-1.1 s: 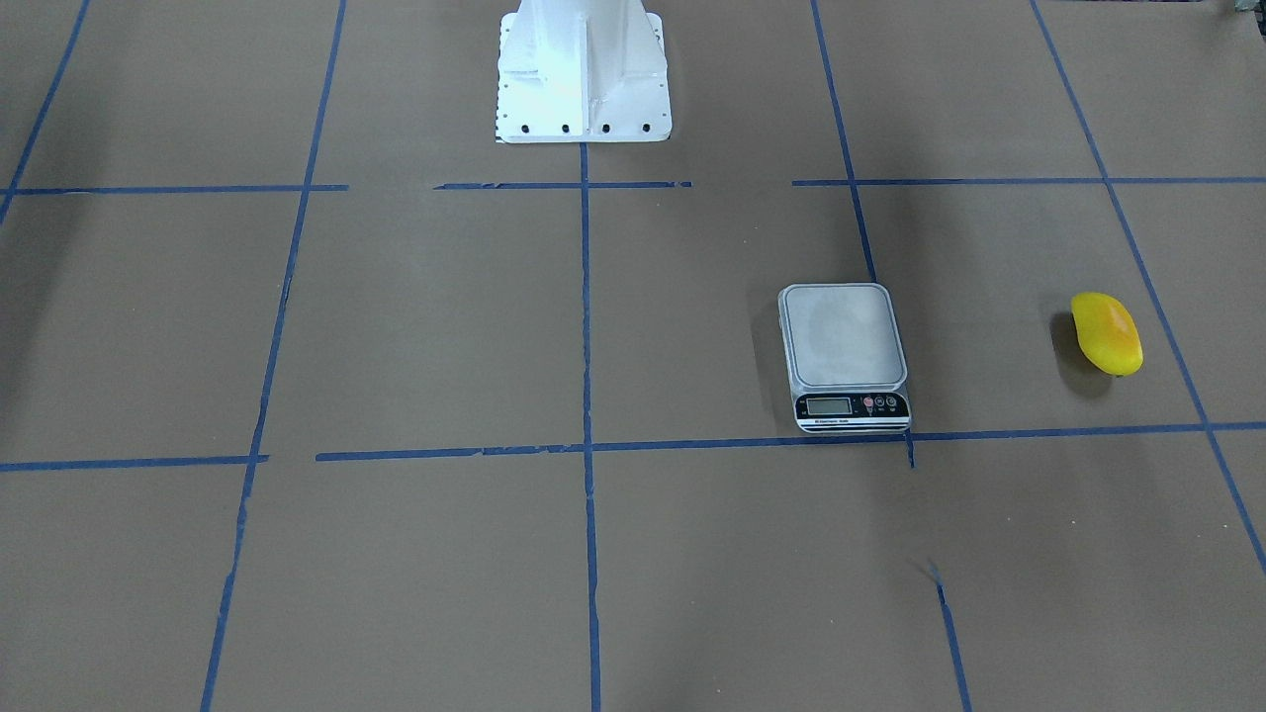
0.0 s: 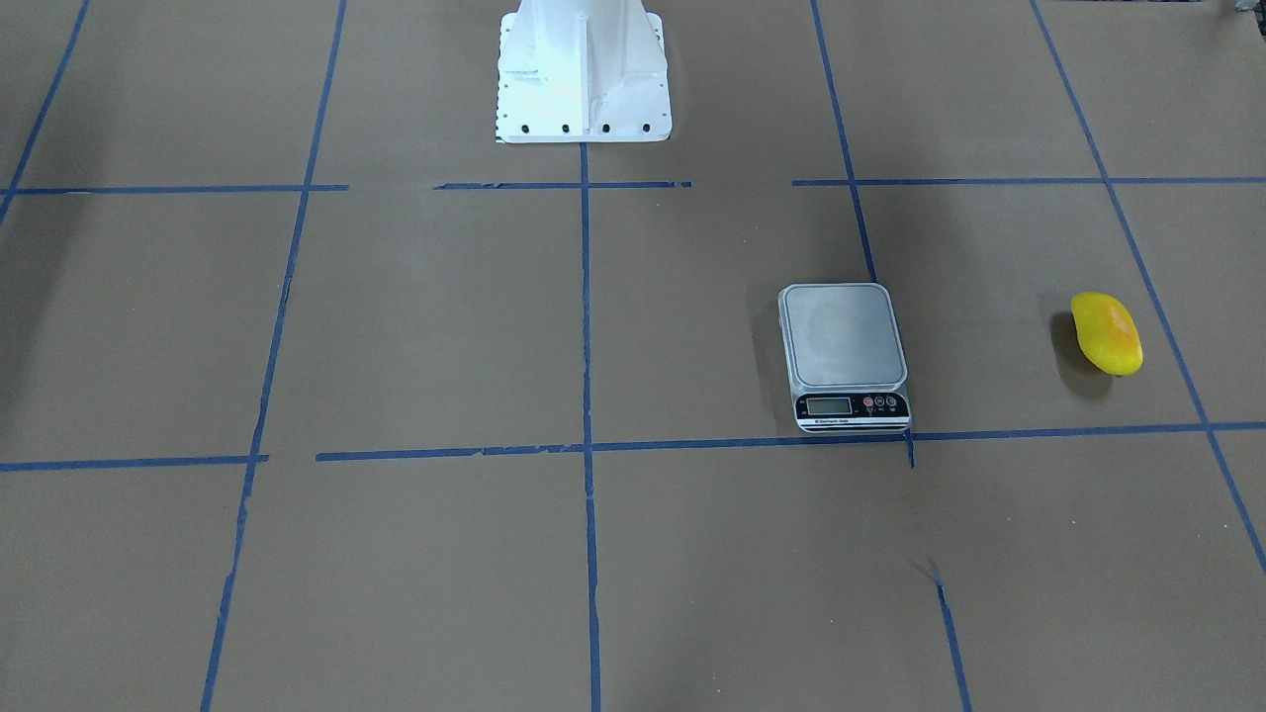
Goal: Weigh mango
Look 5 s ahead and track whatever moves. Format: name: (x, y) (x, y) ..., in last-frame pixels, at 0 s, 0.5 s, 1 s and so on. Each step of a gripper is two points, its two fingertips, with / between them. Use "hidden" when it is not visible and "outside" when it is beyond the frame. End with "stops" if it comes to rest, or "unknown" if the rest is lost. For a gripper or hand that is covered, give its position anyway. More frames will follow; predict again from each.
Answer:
yellow mango: (1108, 334) (1108, 334) (1108, 334) (1108, 334) (1103, 325) (1094, 308) (1085, 292) (995, 299) (893, 316) (847, 333) (849, 336)
robot's left gripper: outside outside/(1218, 290) (1198, 312)/(1132, 310) (1156, 328)/(1094, 325) (1137, 347)/(1075, 343) (1127, 348)/(1080, 345) (1107, 318)/(1066, 313) (1053, 309)/(1006, 307) (901, 335)/(855, 337) (867, 350)/(825, 352) (870, 351)/(827, 353)

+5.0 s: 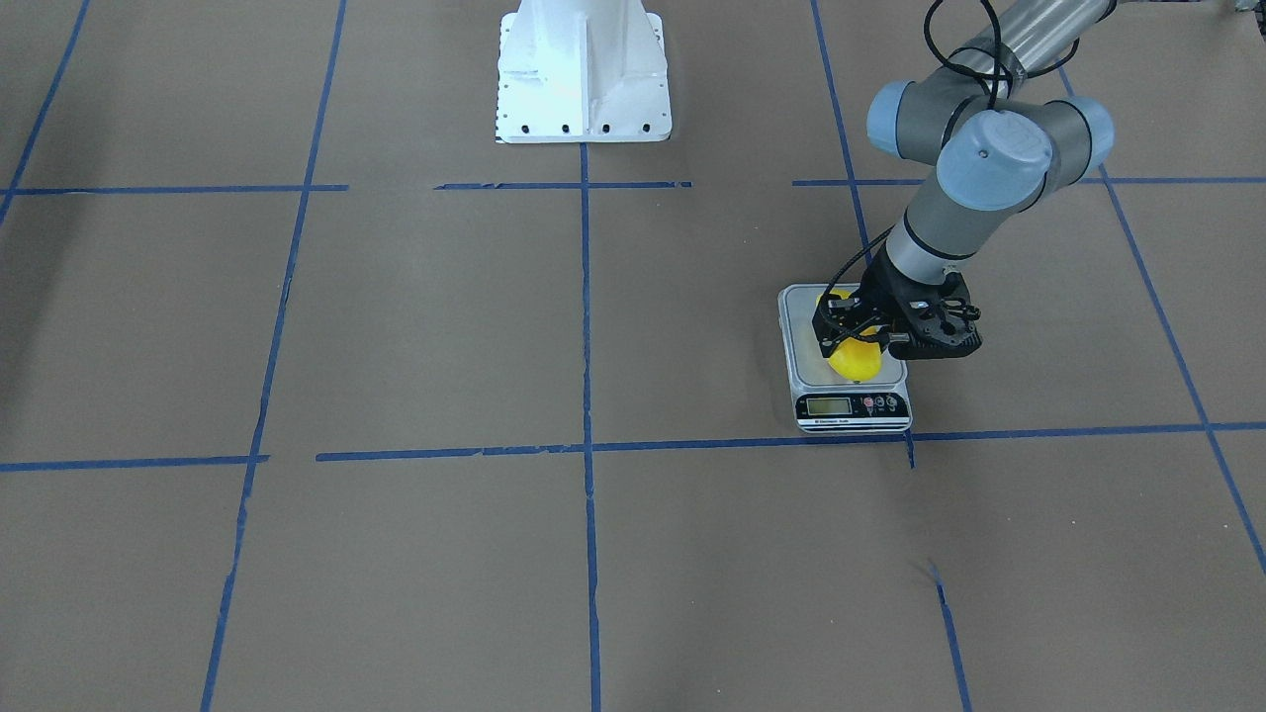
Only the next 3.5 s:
robot's left gripper: (870, 351)/(827, 353) (883, 343)/(817, 344) (958, 327)/(880, 315) (1256, 337)/(1159, 314) outside outside stops

